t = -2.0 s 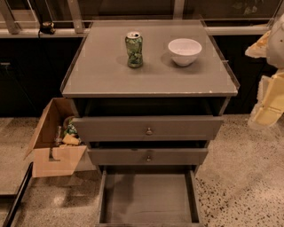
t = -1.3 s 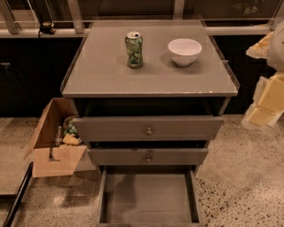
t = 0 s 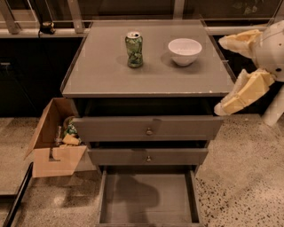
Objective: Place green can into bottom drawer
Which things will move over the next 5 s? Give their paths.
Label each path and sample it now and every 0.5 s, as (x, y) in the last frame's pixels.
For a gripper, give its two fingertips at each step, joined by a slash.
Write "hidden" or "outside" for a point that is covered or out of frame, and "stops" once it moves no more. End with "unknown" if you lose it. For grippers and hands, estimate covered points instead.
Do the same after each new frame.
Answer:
robot gripper: (216, 111)/(219, 41) (216, 108)/(209, 37) (216, 108)/(212, 37) (208, 99)/(213, 37) (200, 88)/(211, 35) (193, 83)/(204, 35) (185, 78)/(197, 34) (176, 76)/(190, 34) (164, 69)/(179, 29) (154, 65)/(169, 27) (146, 64)/(162, 27)

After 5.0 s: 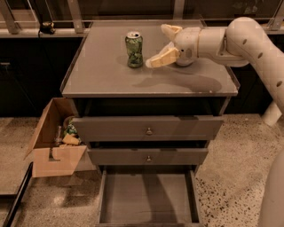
robot gripper: (146, 64)/(162, 27) (137, 63)/(151, 26) (134, 62)/(147, 26) (135, 61)/(148, 26) (135, 58)/(149, 24) (133, 57)/(147, 24) (129, 59)/(141, 27) (126, 57)/(134, 31) (125, 52)/(131, 35) (125, 50)/(130, 37) (125, 51)/(130, 37)

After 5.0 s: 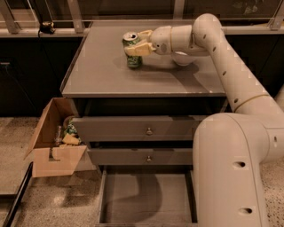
green can: (132, 50) (135, 50) (142, 49) (142, 51) (143, 54) (144, 56) (143, 58) (148, 73) (149, 85) (148, 96) (147, 107)
robot gripper: (125, 51)/(130, 37) (127, 50)/(132, 37) (133, 50)/(137, 36) (134, 52)/(139, 38) (136, 55)/(141, 40) (136, 57)/(143, 42) (136, 59)/(142, 43) (139, 75)/(145, 57) (140, 87)/(146, 69) (139, 98)/(145, 81) (138, 109)/(145, 92)

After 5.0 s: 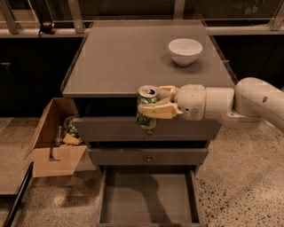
green can: (147, 107) (149, 117) (150, 128) (151, 139) (151, 151) (151, 153) (150, 154) (149, 163) (148, 169) (147, 175) (146, 177)
robot gripper: (138, 109)/(145, 92) (140, 119)/(146, 103) (142, 129)/(148, 114) (142, 140)/(148, 126) (143, 152)/(149, 138) (143, 153)/(149, 139) (142, 155)/(150, 141) (141, 165)/(149, 150) (141, 170)/(149, 156) (140, 176)/(148, 162) (139, 178)/(147, 165)

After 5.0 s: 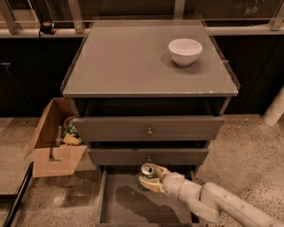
green can: (146, 177) (148, 180) (149, 183) (149, 187) (150, 190) (148, 190) (147, 189) (148, 191) stops
robot gripper: (139, 178)/(147, 165) (142, 182)/(151, 169) (143, 185)/(152, 172) (143, 188)/(152, 176) (143, 192)/(152, 180) (143, 191)/(151, 180) (142, 190)/(150, 179) (142, 192)/(150, 180) stops

